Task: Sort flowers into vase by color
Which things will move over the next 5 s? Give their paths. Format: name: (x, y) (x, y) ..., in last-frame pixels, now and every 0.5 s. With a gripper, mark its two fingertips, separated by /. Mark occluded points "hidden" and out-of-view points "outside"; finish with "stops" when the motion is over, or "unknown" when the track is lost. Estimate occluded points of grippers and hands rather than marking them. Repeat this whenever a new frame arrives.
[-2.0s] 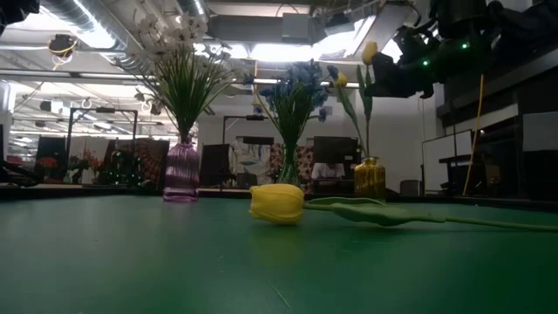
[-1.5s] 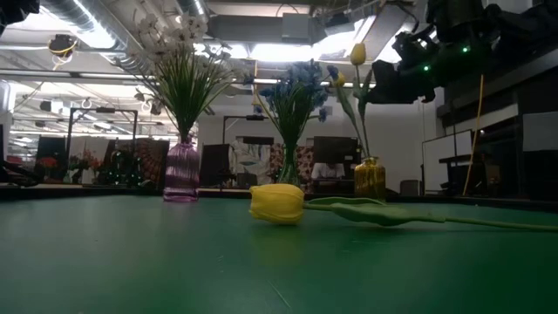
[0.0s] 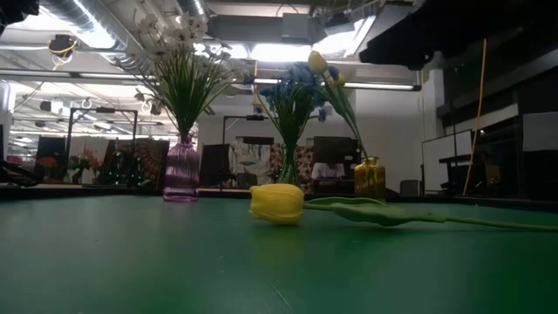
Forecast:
yellow tulip: (375, 212) (375, 212) (375, 212) (375, 212) (375, 212) (375, 212) (374, 211) (387, 130) (400, 48) hidden (426, 28)
robot's right gripper: (368, 47)/(361, 57) (343, 124)/(334, 123) (426, 191)/(404, 186) (424, 201)/(405, 193) (425, 224)/(407, 212) (421, 228)/(406, 219) (412, 224)/(411, 224) (351, 132)/(352, 131) (376, 22)/(376, 22) outside outside

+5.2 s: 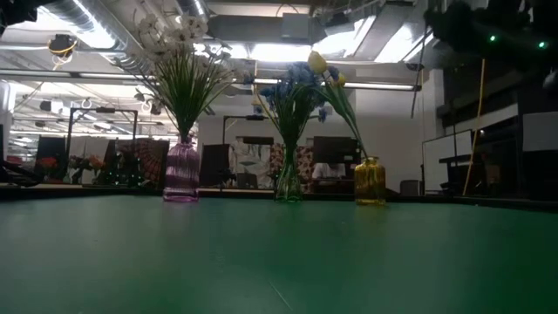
yellow tulip: (426, 28) (382, 54) (364, 72) (365, 81) (361, 96) (354, 116) (347, 113) stops
robot's right gripper: (424, 14)/(424, 14) (381, 53)/(381, 53) (357, 73)/(358, 73) (360, 79)/(360, 79) (363, 93)/(363, 93) (354, 122)/(359, 123) (354, 77)/(360, 82) outside outside outside outside

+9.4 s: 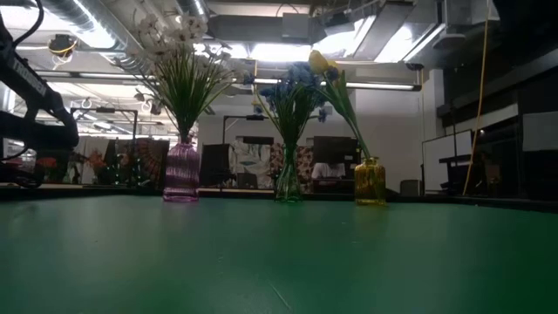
robot's left gripper: outside outside outside outside (67, 11)/outside (116, 48)/(87, 36) (111, 46)/(79, 31) (94, 34)/(56, 15) (88, 41)/(47, 24) (99, 50)/(63, 35) (115, 57)/(86, 42)
robot's right gripper: outside outside outside (474, 31)/(460, 36) (464, 26)/(455, 27) (431, 66)/(422, 64) (457, 2)/(444, 11) (458, 9)/(447, 17) (456, 71)/(440, 71) (451, 85)/(437, 82) (451, 86)/(436, 83)

